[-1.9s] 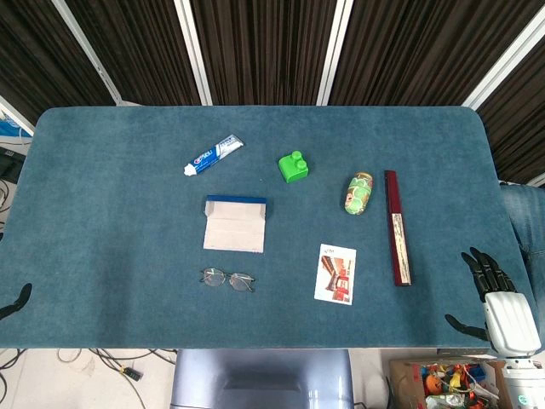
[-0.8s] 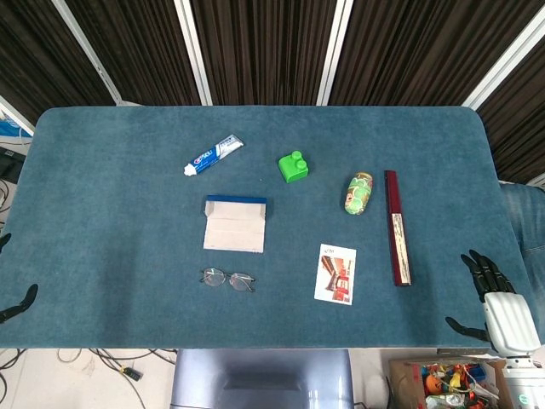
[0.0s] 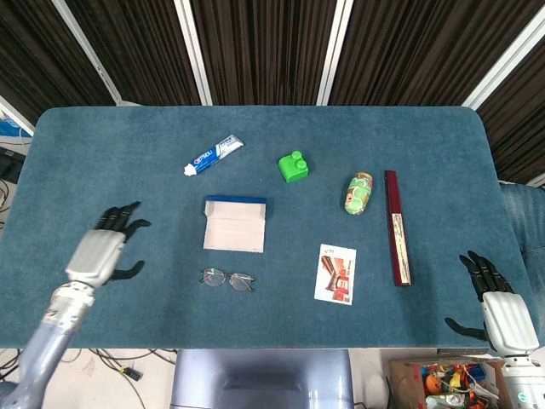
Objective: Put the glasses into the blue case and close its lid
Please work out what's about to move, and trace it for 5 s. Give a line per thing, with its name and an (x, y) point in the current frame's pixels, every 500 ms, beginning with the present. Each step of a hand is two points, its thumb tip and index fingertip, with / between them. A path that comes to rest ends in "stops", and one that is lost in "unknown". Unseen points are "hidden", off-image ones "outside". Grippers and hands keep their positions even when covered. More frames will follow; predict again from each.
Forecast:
wire-rimmed glasses: (227, 279) (227, 279) (227, 279) (227, 279) (227, 279) (227, 279) (225, 276) (227, 263) (229, 243) (231, 226) (232, 220)
left robot hand: (142, 262)/(151, 224) (212, 271)/(221, 251) (221, 274)/(225, 263) (227, 276)/(228, 270) (227, 275)/(228, 271) (227, 274)/(228, 272) (227, 272)/(228, 270) (228, 260)/(229, 257) (229, 241)/(230, 236) (229, 225)/(230, 219) (230, 218)/(231, 213)

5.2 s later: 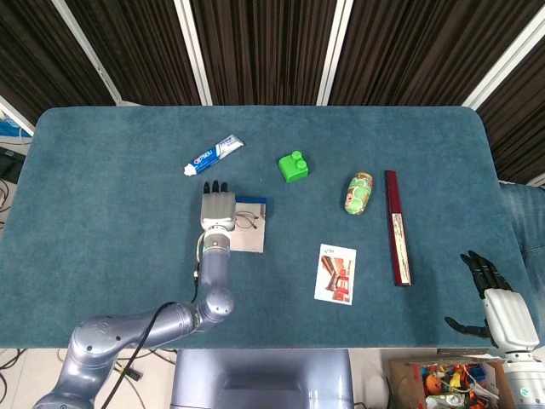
left robot hand: (230, 216)/(232, 211) (232, 214)/(233, 209) (235, 212)/(237, 207) (236, 213)/(239, 206) (236, 218)/(241, 201) (236, 229)/(242, 196) (234, 247)/(242, 212) (233, 249)/(240, 215) (234, 244)/(239, 209) stops

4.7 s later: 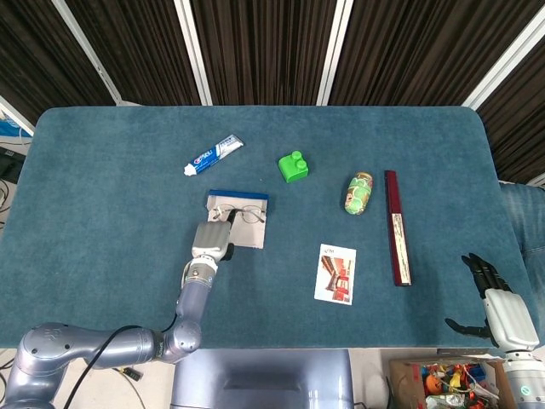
wire-rimmed glasses: (239, 214) (239, 213) (239, 210) (238, 207) (237, 205) stops
robot's left hand: (232, 241) (233, 242) (232, 240) (229, 235) (228, 232) (230, 231) (227, 237) (228, 236) (230, 235) (229, 234) (228, 230)

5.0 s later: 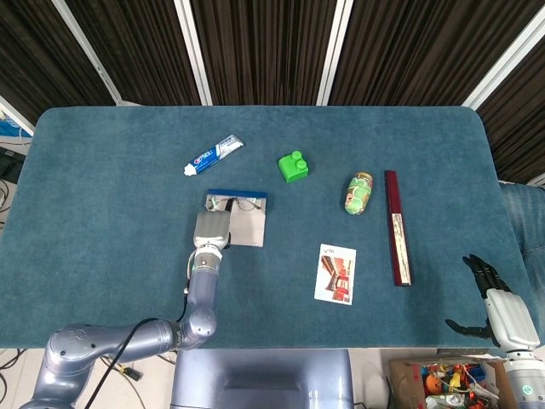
wire-rimmed glasses: (234, 204) (234, 204) (234, 204) (234, 204) (234, 204) (234, 203) (234, 203) (235, 199) (237, 195) (238, 192) (238, 191)
blue glasses case: (235, 217) (235, 217) (235, 217) (235, 217) (235, 217) (235, 217) (235, 216) (236, 212) (238, 207) (239, 200) (240, 196)
left robot hand: (229, 233)/(233, 199) (234, 240)/(239, 204) (232, 248)/(241, 208) (224, 251)/(238, 209) (224, 246)/(240, 206) (225, 244)/(243, 207) (226, 243)/(244, 209) (227, 238)/(243, 209) (227, 231)/(240, 207) (228, 220)/(239, 200) (227, 213)/(237, 194)

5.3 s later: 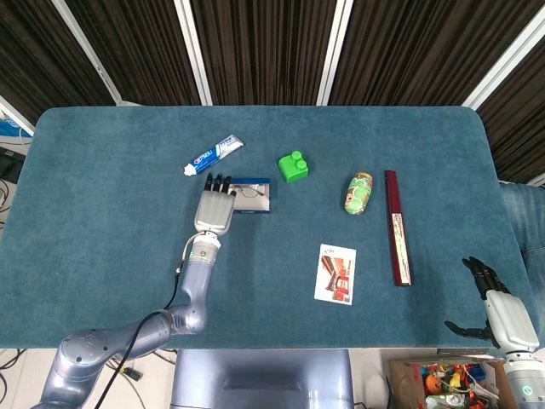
wire-rimmed glasses: (238, 191) (238, 191) (238, 191) (236, 194) (229, 205) (218, 219) (219, 220) hidden hidden hidden hidden
blue glasses case: (240, 195) (239, 196) (239, 195) (237, 197) (230, 208) (220, 220) (220, 218) (222, 218) (222, 216) stops
left robot hand: (226, 211)/(234, 192) (226, 214)/(234, 195) (225, 211)/(233, 195) (221, 214)/(230, 197) (211, 223)/(218, 205) (201, 232)/(206, 214) (204, 225)/(209, 206) (206, 219)/(212, 199) (208, 214)/(213, 193) (209, 211)/(213, 190) (209, 210)/(212, 189)

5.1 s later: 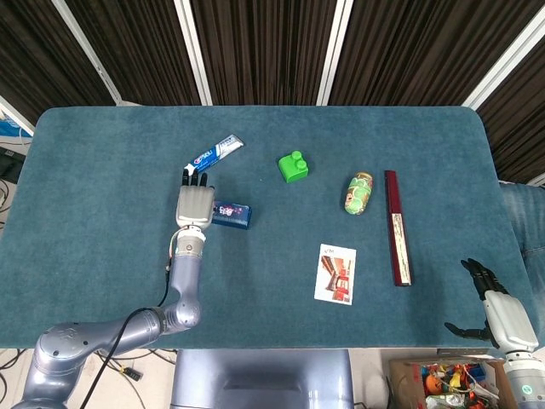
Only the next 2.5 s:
left robot hand: (209, 210)/(212, 188) (210, 210)/(215, 178) (206, 211)/(213, 171) (169, 231)/(176, 186) (123, 265)/(129, 217) (106, 277)/(109, 227)
right robot hand: (445, 324)/(462, 261) (445, 324)/(462, 261) (445, 323)/(462, 260) (445, 321)/(462, 258) (446, 314)/(462, 250) (443, 313)/(457, 249)

